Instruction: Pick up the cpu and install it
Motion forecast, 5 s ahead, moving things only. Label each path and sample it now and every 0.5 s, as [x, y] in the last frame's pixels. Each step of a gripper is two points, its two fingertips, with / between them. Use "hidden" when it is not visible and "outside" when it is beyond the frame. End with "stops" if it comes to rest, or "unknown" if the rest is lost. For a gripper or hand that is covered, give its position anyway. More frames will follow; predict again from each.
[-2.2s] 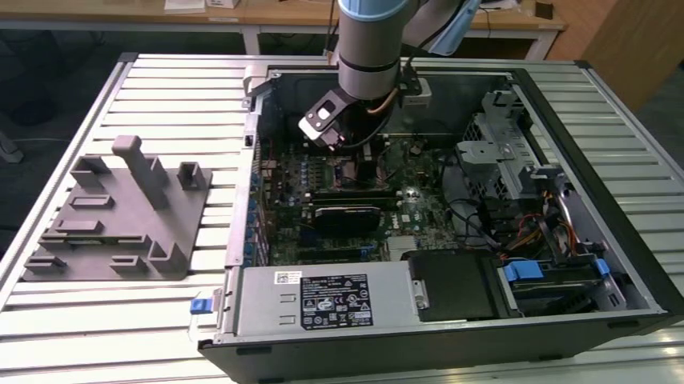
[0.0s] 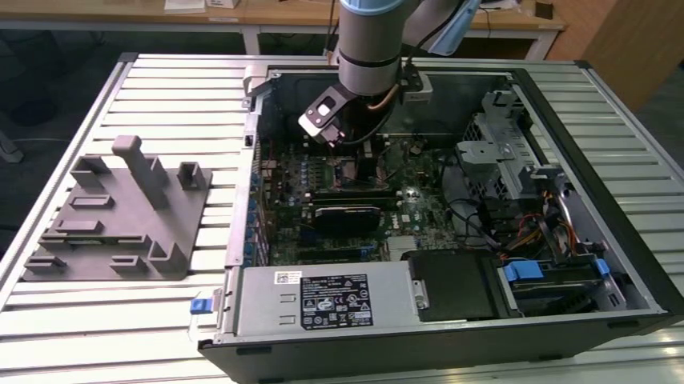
gripper: [361, 181]/[358, 158] [361, 181]/[358, 159] [360, 177]/[359, 164] [360, 172]/[360, 170] stops

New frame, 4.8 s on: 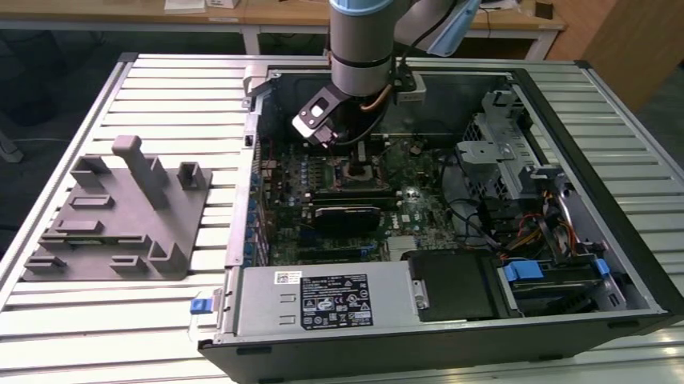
gripper: [355, 172]/[355, 172] [356, 170]/[356, 170] [356, 165]/[356, 165] [357, 160]/[357, 159] [357, 157]/[357, 157] [359, 157]/[359, 157] [360, 157]/[360, 157] [360, 157]/[360, 157] [360, 156]/[360, 156] [360, 152]/[360, 152] [361, 146]/[361, 146]

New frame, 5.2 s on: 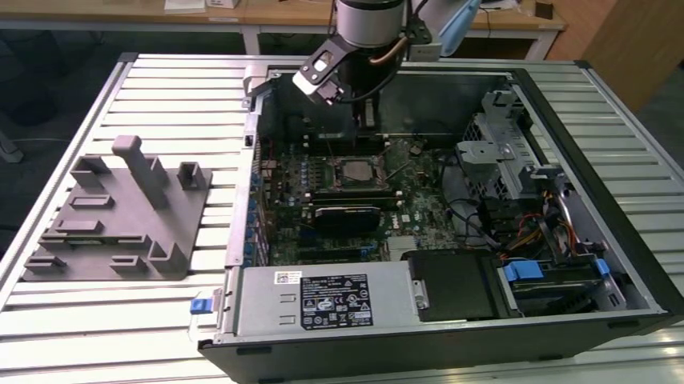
gripper: [361, 144]/[361, 143] [362, 141]/[362, 141] [362, 141]/[362, 141] [362, 141]/[362, 141] [365, 141]/[365, 141] [369, 141]/[369, 141] [374, 141]/[374, 141] [378, 141]/[378, 141] [382, 141]/[382, 141] [387, 141]/[387, 141] [393, 142]/[393, 141]

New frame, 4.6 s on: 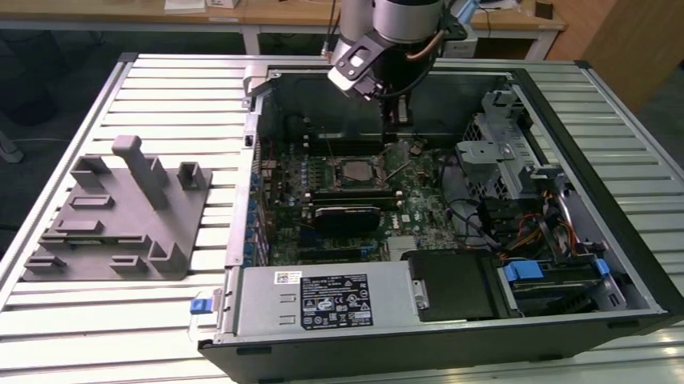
gripper: [388, 141]/[388, 141] [394, 142]/[393, 142] [400, 143]/[400, 143] [408, 143]/[408, 143] [415, 144]/[415, 144] [418, 146]/[418, 146] [418, 150]/[418, 150] [418, 152]/[418, 152] [418, 152]/[417, 152] [412, 152]/[412, 152] [402, 152]/[402, 152]

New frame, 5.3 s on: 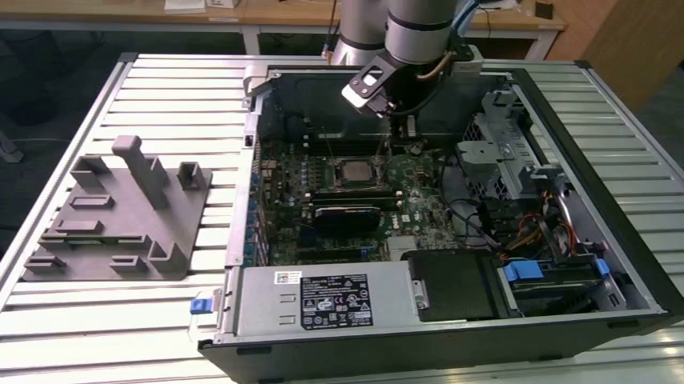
metal CPU socket load plate: [382, 156] [361, 162] [359, 168] stops
gripper: [394, 153]/[394, 152] [385, 153]/[385, 152] [384, 153]/[384, 152] [381, 153]/[381, 153] [380, 153]/[380, 153] [377, 154]/[377, 154] stops

